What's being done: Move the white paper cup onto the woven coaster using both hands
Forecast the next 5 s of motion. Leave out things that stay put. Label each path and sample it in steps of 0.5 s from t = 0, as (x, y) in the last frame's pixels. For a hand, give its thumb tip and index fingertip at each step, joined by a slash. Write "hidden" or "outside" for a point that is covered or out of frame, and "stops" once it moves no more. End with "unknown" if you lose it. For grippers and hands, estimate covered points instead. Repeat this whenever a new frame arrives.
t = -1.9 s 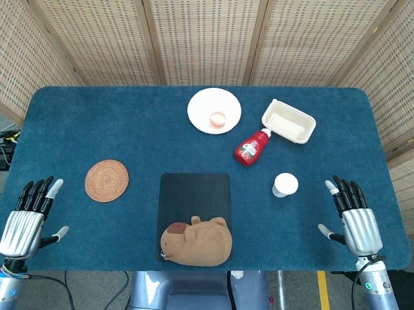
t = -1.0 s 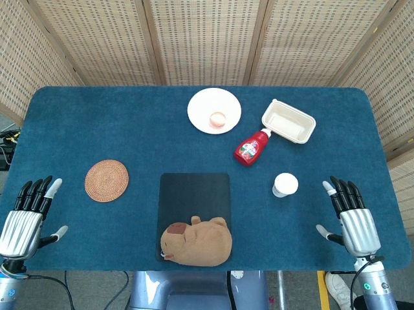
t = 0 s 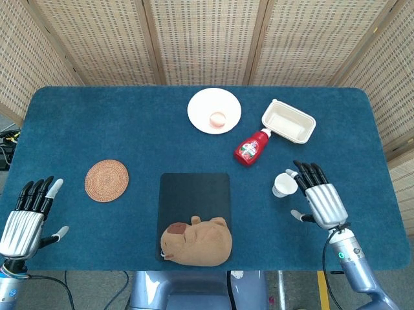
white paper cup: (285, 185) (285, 185) (285, 185) (285, 185) (282, 187) (264, 184) (216, 181) (182, 181) (174, 182) stops
right robot hand: (292, 212)/(288, 170) (288, 207)/(281, 168) (288, 205)/(281, 168) (289, 200)/(282, 168) (286, 199)/(280, 172) (268, 194)/(261, 169) (223, 190)/(211, 165) (190, 190)/(175, 165) (185, 191)/(170, 165) (195, 193)/(176, 159) (232, 192)/(217, 151)

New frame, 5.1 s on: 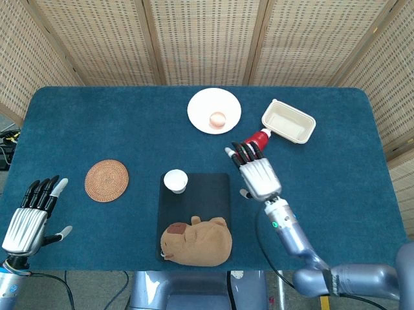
white paper cup: (175, 181) (175, 181) (175, 181) (175, 181) (175, 181) (175, 181) (175, 181) (173, 186) (168, 186) (148, 178) (107, 175)
left robot hand: (70, 228)/(66, 180) (78, 223)/(78, 176) (95, 212)/(100, 164) (115, 198)/(128, 153) (137, 196)/(157, 155) (151, 198)/(175, 160) (164, 198)/(187, 162) (164, 200)/(181, 171) (160, 196)/(175, 171) (141, 186)/(153, 162) (100, 184)/(108, 161)
right robot hand: (241, 191)/(226, 149) (285, 214)/(281, 170) (305, 221)/(306, 178) (310, 221)/(313, 178) (312, 221)/(316, 177) (314, 220)/(322, 176) (318, 219)/(328, 174) (319, 218)/(328, 174) (319, 218)/(329, 173) (318, 219)/(328, 174) (316, 220)/(324, 175)

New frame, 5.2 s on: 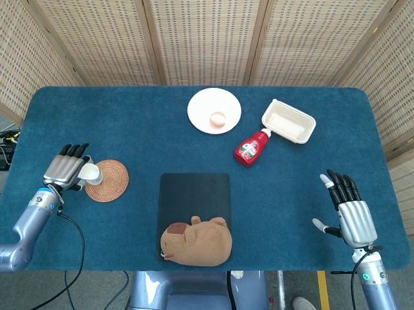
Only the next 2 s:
white paper cup: (91, 174) (95, 172) stops
left robot hand: (83, 183)/(91, 160) (88, 186)/(97, 156) (91, 186)/(100, 149) (89, 192)/(93, 151) (88, 202)/(86, 160)

